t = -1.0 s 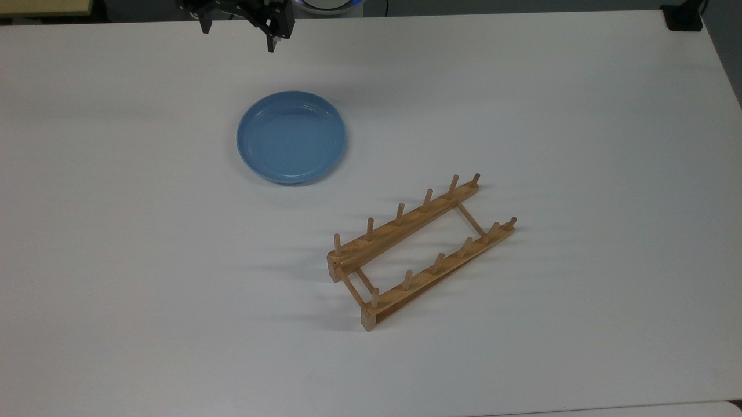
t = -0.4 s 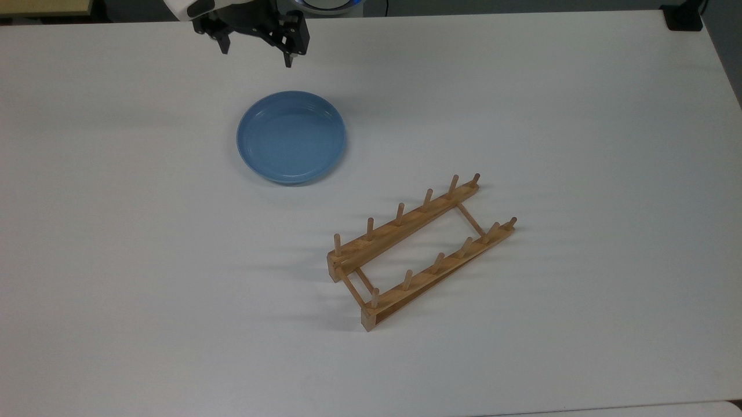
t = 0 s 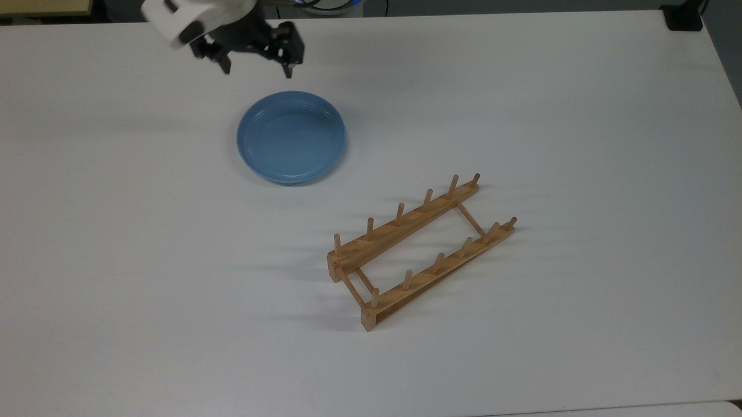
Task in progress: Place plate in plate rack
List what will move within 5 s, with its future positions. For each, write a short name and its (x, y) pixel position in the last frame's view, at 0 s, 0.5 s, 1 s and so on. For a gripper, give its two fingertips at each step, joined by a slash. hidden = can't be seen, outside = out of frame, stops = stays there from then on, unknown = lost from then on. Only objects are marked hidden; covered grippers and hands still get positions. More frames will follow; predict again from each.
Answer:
blue plate: (291, 138) (291, 138) (291, 138) (291, 138) (296, 144) (302, 158) (288, 162) (262, 181) (275, 199) (311, 233) (358, 247)
gripper: (231, 70)/(287, 74) (212, 102)/(262, 100) (216, 141)/(257, 138) (230, 158)/(256, 155) (247, 162)/(263, 160) (253, 162)/(257, 161) (226, 153)/(229, 153) (186, 154)/(190, 154) (198, 151)/(203, 153) (244, 171)/(248, 173) (303, 195)/(306, 197)

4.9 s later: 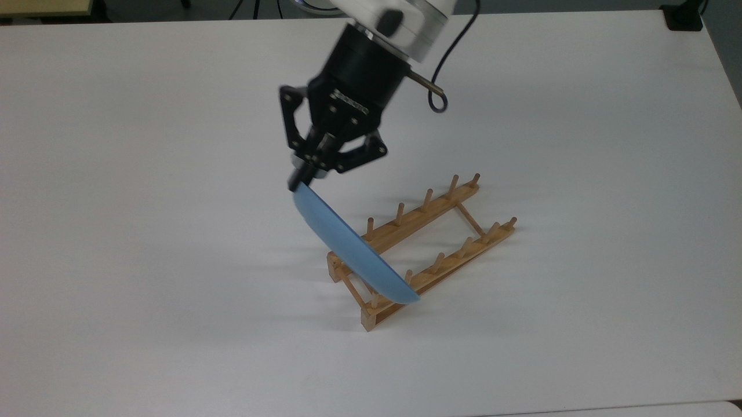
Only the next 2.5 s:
blue plate: (354, 244) (376, 257) (383, 256) (381, 251) (377, 247) (377, 247)
gripper: (291, 189)/(295, 191) (326, 208)/(329, 210) (329, 211)/(334, 213) (312, 197)/(360, 218) (353, 184)/(414, 206) (312, 82)/(371, 96)

